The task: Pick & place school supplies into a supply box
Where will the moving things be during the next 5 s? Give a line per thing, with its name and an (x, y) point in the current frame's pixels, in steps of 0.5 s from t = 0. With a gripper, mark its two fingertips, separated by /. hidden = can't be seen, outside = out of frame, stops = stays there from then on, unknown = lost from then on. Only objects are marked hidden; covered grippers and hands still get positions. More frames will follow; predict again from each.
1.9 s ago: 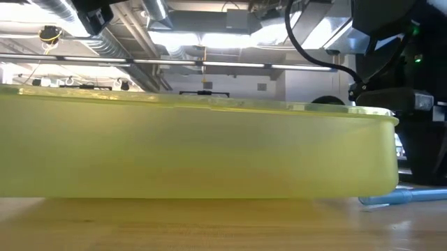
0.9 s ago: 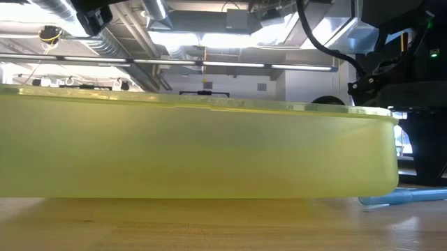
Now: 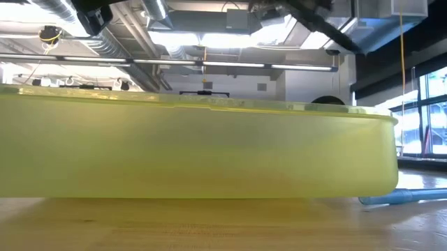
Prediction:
translucent yellow supply box: (194, 147) (194, 151) (197, 162) (200, 170) (200, 154) (199, 152) stops
black marker: (318, 24) (243, 81) (218, 132) (222, 169) (218, 169) hidden hidden hidden hidden hidden hidden
robot's left gripper: outside outside outside outside outside outside (165, 50)/(165, 38) (199, 56)/(202, 46) (205, 51)/(212, 37) (204, 56)/(212, 42) (198, 85)/(211, 71)
robot's right gripper: outside (204, 32)/(203, 40) (199, 126)/(198, 129) (202, 151)/(201, 153) (203, 149)/(201, 154) (200, 30)/(199, 56) outside/(314, 5) outside/(364, 5) outside/(392, 18) (396, 16)/(382, 35) (374, 30)/(366, 45)

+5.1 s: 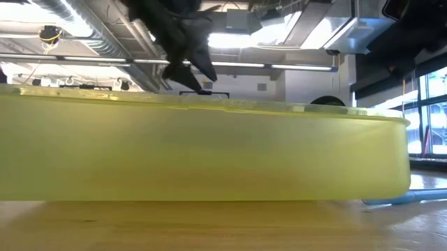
yellow pencil: hidden hidden hidden hidden hidden hidden (208, 62) (212, 68) (209, 104) (212, 136) (217, 148)
robot's left gripper: (202, 89)/(215, 78) (201, 134)/(211, 131) (197, 149)/(206, 149) (199, 154)/(206, 154) (197, 162)/(200, 163) (194, 145)/(194, 145) (219, 75)/(219, 75) (221, 67)/(221, 67) (196, 134)/(196, 134) (200, 144)/(200, 144) (212, 164)/(211, 164)
robot's right gripper: (371, 33)/(363, 48) (370, 39)/(363, 53) (370, 39)/(363, 53) (370, 39)/(363, 53) (370, 39)/(363, 53) (370, 39)/(363, 53) (373, 42)/(366, 57) (373, 42)/(366, 56) (381, 46)/(372, 61) (384, 49)/(375, 63) (384, 49)/(375, 63)

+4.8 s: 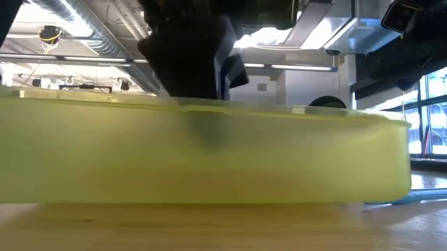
yellow pencil: (220, 143) (212, 154) (207, 157) (206, 161) hidden hidden hidden hidden hidden hidden hidden
robot's left gripper: (217, 153)/(217, 153) (200, 166)/(200, 166) (208, 166)/(208, 166) (201, 168)/(200, 167) (210, 127)/(212, 115) (218, 42)/(224, 25) (179, 39)/(181, 23) (176, 33)/(177, 19) (176, 33)/(177, 19) (175, 36)/(175, 22) (172, 31)/(168, 12)
robot's right gripper: (384, 49)/(375, 63) (384, 49)/(375, 63) (384, 49)/(375, 63) (384, 49)/(375, 63) (383, 48)/(374, 63) (375, 41)/(363, 62) (351, 79)/(347, 89) (328, 128)/(326, 130) (329, 155)/(325, 155) (325, 162)/(324, 161) (324, 160)/(323, 160)

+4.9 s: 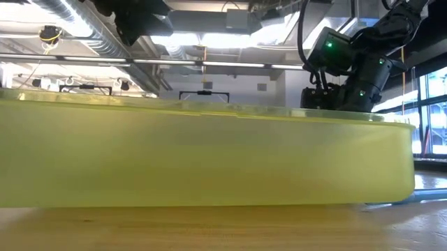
translucent yellow supply box: (200, 153) (200, 153) (200, 153) (200, 153) (200, 153) (200, 161) stops
black pen: hidden hidden (256, 50) (243, 44) (241, 126) (237, 166) (236, 174) stops
robot's left gripper: (172, 32)/(169, 14) (170, 29)/(165, 9) (170, 29)/(165, 9) (155, 16)/outside (156, 16)/outside (157, 13)/outside (157, 14)/outside (161, 18)/outside (170, 27)/(164, 6) stops
robot's right gripper: (325, 161)/(324, 161) (295, 123)/(295, 123) (262, 19)/(261, 24) (240, 49)/(239, 56) (245, 127)/(244, 131) (254, 126)/(251, 135) (342, 7)/(319, 40) outside outside outside outside

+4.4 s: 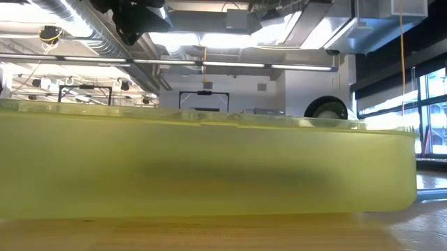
translucent yellow supply box: (200, 164) (200, 164) (200, 164) (200, 165) (201, 165) (201, 166) (201, 166) (201, 167) (201, 168) (202, 172) (202, 176)
yellow highlighter: hidden hidden hidden hidden hidden hidden hidden (383, 57) (310, 27) (290, 91) (270, 156)
robot's left gripper: (169, 27)/(164, 6) (169, 27)/(163, 7) (170, 28)/(164, 8) (170, 28)/(164, 8) (170, 28)/(164, 8) (170, 28)/(164, 8) (170, 28)/(164, 8) (170, 26)/(165, 4) (168, 29)/(164, 7) (164, 37)/(159, 16) (164, 37)/(159, 17)
robot's right gripper: outside outside outside outside outside outside outside outside outside (313, 139)/(308, 144) (315, 148)/(308, 156)

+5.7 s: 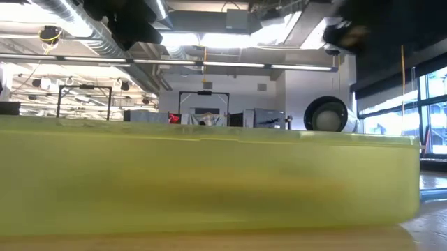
robot's left gripper: (162, 39)/(156, 22) (164, 40)/(158, 24) (164, 40)/(157, 23) (164, 40)/(158, 23) (170, 33)/(165, 15) stops
robot's right gripper: (420, 16)/(385, 46) outside outside outside outside outside outside outside outside outside outside

